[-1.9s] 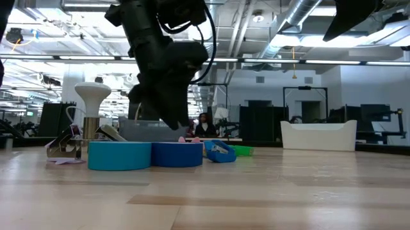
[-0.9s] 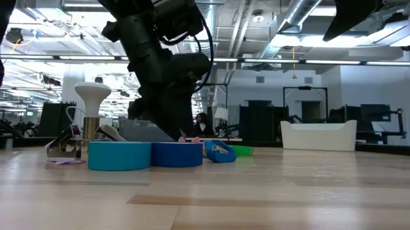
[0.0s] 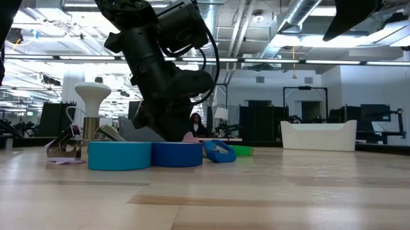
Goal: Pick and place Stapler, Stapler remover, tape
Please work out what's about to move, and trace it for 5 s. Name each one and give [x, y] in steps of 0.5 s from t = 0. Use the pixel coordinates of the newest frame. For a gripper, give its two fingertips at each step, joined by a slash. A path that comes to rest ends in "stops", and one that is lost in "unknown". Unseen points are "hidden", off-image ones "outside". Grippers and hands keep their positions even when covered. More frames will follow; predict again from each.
pink staple remover: [189, 141] [194, 86] [173, 69] [160, 106] [160, 125] hidden hidden hidden hidden hidden hidden
robot's left gripper: [187, 154]/[189, 154] [199, 93]/[200, 92] [175, 70]/[177, 70] [163, 106]/[164, 107] [161, 126]/[161, 126] [159, 129]/[162, 130] [159, 127]/[164, 129] [183, 78]/[185, 78] [165, 48]/[165, 48] [141, 57]/[141, 57] [136, 60]/[136, 60]
robot's right gripper: [324, 41]/[326, 39] [324, 41]/[326, 39] [324, 41]/[326, 39] [323, 41]/[326, 39] [323, 41]/[326, 39] [323, 41]/[326, 39] [324, 41]/[326, 39] [325, 43]/[327, 42] [326, 45]/[328, 44] [309, 38]/[308, 39] [279, 80]/[277, 81]

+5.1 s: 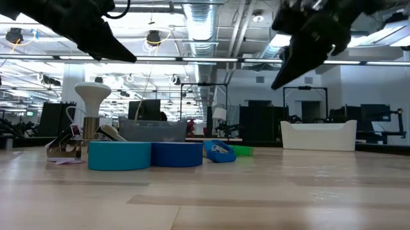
green stapler: [236, 150] [236, 150] [233, 150] [229, 135] [268, 95] hidden hidden hidden hidden hidden hidden
robot's right gripper: [274, 87]/[272, 88] [259, 137]/[258, 136] [245, 155]/[244, 153] [244, 140]/[244, 140] [280, 97]/[280, 97] [319, 90]/[319, 90] [327, 115]/[327, 115] [329, 137]/[329, 137] [327, 137]/[329, 135] [310, 111]/[313, 111] [279, 85]/[279, 87]

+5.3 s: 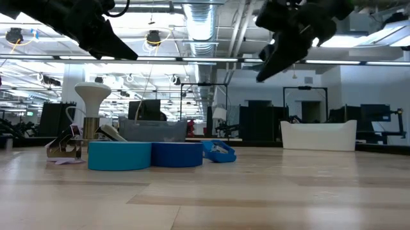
blue staple remover: [221, 152] [221, 152] [221, 152] [221, 152] [220, 152] [219, 152] [217, 144] [233, 91] [265, 75] hidden hidden
robot's right gripper: [260, 78]/[258, 80] [244, 118]/[240, 118] [228, 135]/[224, 135] [236, 136]/[224, 135] [233, 142]/[223, 140] [228, 158]/[219, 155] [223, 148]/[221, 147] [235, 96]/[234, 96] [268, 78]/[269, 78] [292, 102]/[294, 102] [301, 132]/[302, 132]

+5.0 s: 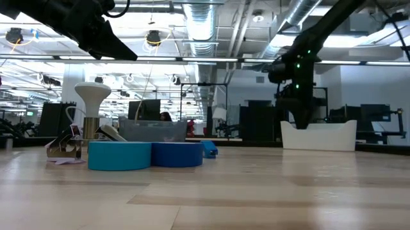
lilac and metal staple remover: [65, 146] [65, 146] [65, 146] [65, 146] [65, 146] [65, 146] [65, 146] [65, 146] [67, 144] [76, 133] [84, 121]
robot's left gripper: [137, 58]/[137, 58] [137, 58]/[137, 58] [137, 58]/[137, 58] [136, 59]/[136, 59] [132, 55]/[132, 55] [109, 47]/[108, 47] [80, 61]/[73, 56] [66, 118]/[47, 115] [71, 147]/[48, 147] [65, 150]/[56, 150] [55, 150]/[53, 150]
robot's right gripper: [301, 132]/[302, 132] [302, 142]/[306, 141] [297, 118]/[302, 117] [258, 81]/[259, 82] [267, 66]/[267, 66] [267, 67]/[267, 67] [264, 63]/[264, 63] [264, 62]/[264, 63] [264, 63]/[264, 63] [264, 63]/[264, 63] [267, 66]/[267, 66]

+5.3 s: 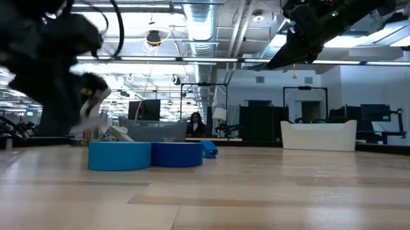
lilac and metal staple remover: [89, 114] [135, 70] [150, 66] [160, 86] [153, 112] [151, 124] hidden hidden hidden hidden hidden
robot's left gripper: [76, 124]/[74, 124] [127, 77]/[127, 77] [144, 70]/[145, 70] [154, 90]/[154, 90] [147, 116]/[147, 116] [144, 127]/[144, 127] [143, 126]/[146, 128] [163, 99]/[164, 99] [150, 59]/[150, 59] [137, 55]/[137, 54] [136, 57]/[136, 57]
robot's right gripper: [268, 67]/[268, 67] [268, 67]/[268, 67] [268, 67]/[268, 67] [268, 68]/[268, 68] [270, 70]/[270, 70] [270, 70]/[270, 70] [270, 70]/[270, 70] [269, 60]/[269, 60] [272, 55]/[272, 55] [269, 49]/[269, 49] [241, 46]/[241, 46]

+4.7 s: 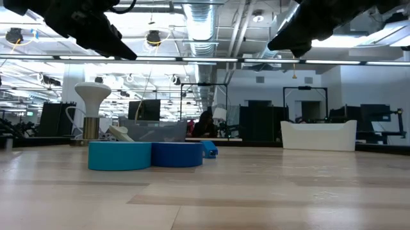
dark blue tape roll: [176, 155] [176, 155] [176, 155] [176, 155] [176, 155] [180, 154] [198, 128] [258, 86] [335, 74] hidden hidden
robot's right gripper: [269, 46]/[269, 46] [226, 69]/[226, 69] [212, 106]/[205, 105] [201, 121]/[191, 118] [196, 114]/[185, 113] [196, 150]/[186, 146] [197, 144]/[196, 143] [249, 74]/[248, 75] [354, 74]/[353, 75] outside outside

